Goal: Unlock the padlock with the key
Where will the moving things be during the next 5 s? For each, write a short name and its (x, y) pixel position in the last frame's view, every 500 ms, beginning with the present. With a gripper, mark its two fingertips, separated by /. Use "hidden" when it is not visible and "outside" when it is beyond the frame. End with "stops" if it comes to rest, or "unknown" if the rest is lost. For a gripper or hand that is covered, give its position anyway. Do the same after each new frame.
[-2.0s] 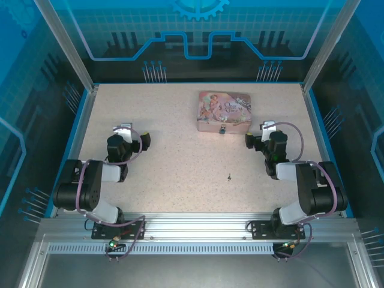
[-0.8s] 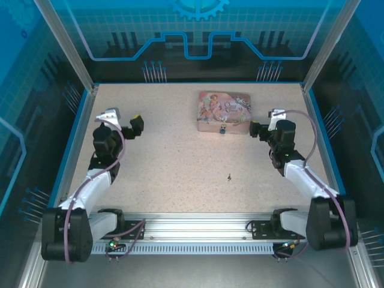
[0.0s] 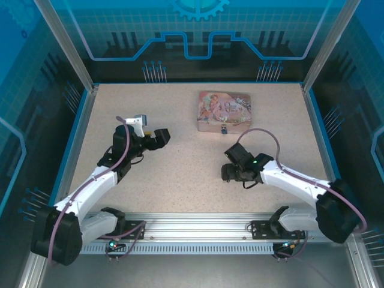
small metal keys: (229, 178) hidden hidden hidden (224, 173) (218, 166) (210, 159) (208, 158) (207, 157) (206, 153) (208, 149)
robot's left gripper: (152, 133)/(168, 131) (153, 134)/(169, 132) (153, 135)/(170, 133) (154, 135)/(170, 133) (159, 139)/(174, 137) (176, 148)/(186, 144) (201, 151)/(207, 148) (210, 154)/(212, 153) (210, 154)/(210, 154) (209, 145)/(209, 145) (211, 142)/(211, 142)
robot's right gripper: (226, 173)/(241, 173) (225, 180)/(235, 179) (226, 178)/(231, 178) (229, 176)/(229, 176) (230, 175)/(230, 175) (222, 164)/(222, 164) (212, 161)/(212, 160) (209, 159)/(210, 158) (209, 160)/(210, 159) (215, 154)/(219, 151) (211, 151)/(213, 148)

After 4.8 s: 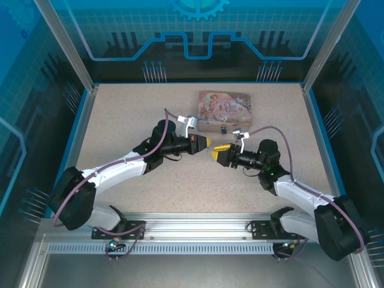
small metal keys: (208, 148) (208, 149) (208, 151) (208, 152) (208, 152) (208, 152) (209, 151) (210, 149) (211, 148) (215, 147) (233, 149)
robot's left gripper: (210, 142)/(210, 142) (213, 142)/(213, 142) (212, 141)/(214, 142) (206, 137)/(212, 138) (209, 138)/(212, 138) (211, 139)/(212, 139) (211, 139)/(211, 139) (211, 139)/(211, 139) (211, 138)/(211, 138) (198, 134)/(206, 135) (183, 121)/(201, 120)
robot's right gripper: (212, 152)/(214, 149) (206, 149)/(207, 147) (207, 148)/(207, 148) (209, 148)/(209, 148) (209, 149)/(209, 149) (210, 148)/(210, 148) (212, 146)/(213, 144) (212, 146)/(213, 145) (212, 146)/(212, 146) (218, 147)/(218, 147) (235, 150)/(235, 150)

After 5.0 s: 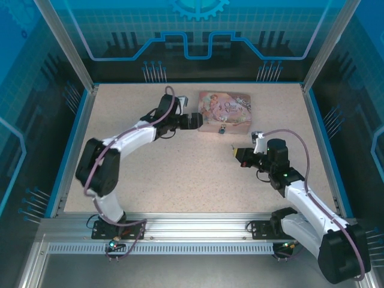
small metal keys: (233, 149) (236, 153) (237, 155) (237, 155) (237, 155) (236, 155) (236, 155) (237, 155) (241, 155) (235, 155) (228, 154)
pink illustrated tin box: (224, 112) (224, 112) (218, 116) (208, 120) (197, 122) (187, 124) (187, 124) (187, 124) (190, 131) (193, 134) (195, 136)
small blue padlock: (222, 130) (222, 130) (219, 134) (212, 138) (201, 140) (191, 142) (190, 142) (191, 143) (185, 151) (185, 153) (185, 155)
robot's left gripper: (183, 121)/(200, 120) (190, 111)/(207, 110) (186, 117)/(201, 116) (172, 133)/(188, 132) (156, 138)/(172, 134) (152, 123)/(170, 120) (195, 114)/(211, 116) (206, 122)/(221, 125) (206, 135)/(220, 138) (207, 144)/(221, 147) (175, 138)/(189, 139)
robot's right gripper: (235, 150)/(235, 150) (239, 155)/(239, 155) (239, 155)/(239, 155) (239, 155)/(239, 155) (238, 156)/(238, 156) (238, 156)/(238, 156) (238, 156)/(238, 156) (239, 157)/(239, 157) (243, 156)/(243, 156) (242, 157)/(242, 157) (227, 154)/(228, 154)

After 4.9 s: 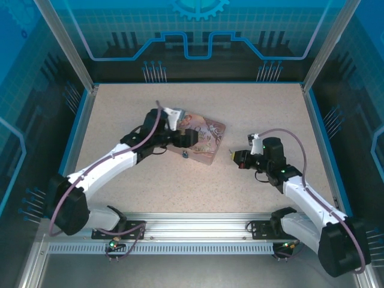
small metal keys: (231, 154) (218, 154) (205, 155) stops
robot's left gripper: (183, 133)/(198, 136) (168, 156)/(181, 156) (171, 152)/(183, 152) (174, 153)/(185, 154) (176, 154)/(185, 156) (178, 153)/(187, 155) (180, 153)/(189, 157) (182, 152)/(190, 156) (183, 151)/(189, 154) stops
robot's right gripper: (233, 155)/(233, 155) (209, 151)/(209, 151) (203, 150)/(203, 150) (203, 150)/(203, 150) (203, 150)/(203, 150) (203, 150)/(203, 150) (203, 149)/(203, 149) (203, 149)/(203, 149) (203, 149)/(203, 149) (204, 148)/(204, 148) (207, 150)/(207, 150)

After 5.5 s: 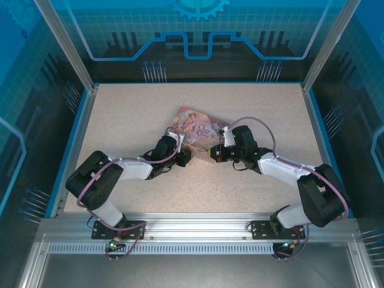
small metal keys: (208, 156) (208, 160) (205, 161) (201, 162) (201, 162) (206, 161) (212, 153) (211, 144) (210, 138) (212, 136) (212, 134)
pink illustrated tin box: (200, 134) (201, 134) (201, 134) (202, 133) (203, 132) (205, 130) (205, 129) (205, 126) stops
small blue padlock: hidden hidden hidden (194, 156) (198, 153) (203, 149) (201, 148) (199, 144) (197, 142) hidden hidden
robot's left gripper: (187, 153)/(190, 153) (189, 153)/(191, 153) (191, 154)/(193, 154) (191, 154)/(193, 154) (193, 154)/(194, 153) (190, 150)/(194, 149) (179, 140)/(183, 138) (180, 137)/(193, 140) (184, 142)/(198, 147) (189, 140)/(203, 146) (191, 139)/(204, 144)
robot's right gripper: (209, 152)/(209, 152) (211, 160)/(211, 160) (205, 165)/(205, 165) (202, 164)/(202, 164) (202, 164)/(202, 164) (207, 165)/(207, 165) (217, 157)/(218, 157) (217, 145)/(217, 145) (213, 135)/(213, 135) stops

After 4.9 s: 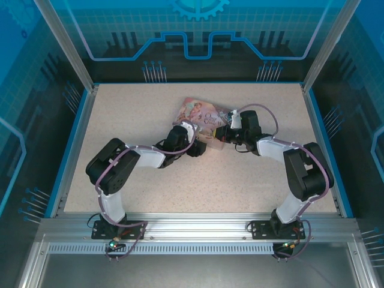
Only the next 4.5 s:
small metal keys: (212, 134) (212, 134) (212, 134) (213, 134) (217, 144) (215, 159) (208, 162) (208, 158) (209, 157) (209, 155)
robot's left gripper: (191, 139)/(204, 144) (192, 137)/(203, 142) (194, 139)/(201, 142) (195, 140)/(200, 142) (195, 142)/(199, 143) (195, 144)/(199, 145) (199, 150)/(202, 150) stops
robot's right gripper: (214, 133)/(214, 133) (214, 133)/(214, 133) (214, 133)/(214, 133) (215, 133)/(215, 133) (221, 139)/(221, 139) (216, 158)/(216, 158) (209, 161)/(209, 161) (209, 160)/(209, 160) (209, 157)/(209, 157) (210, 155)/(210, 155)

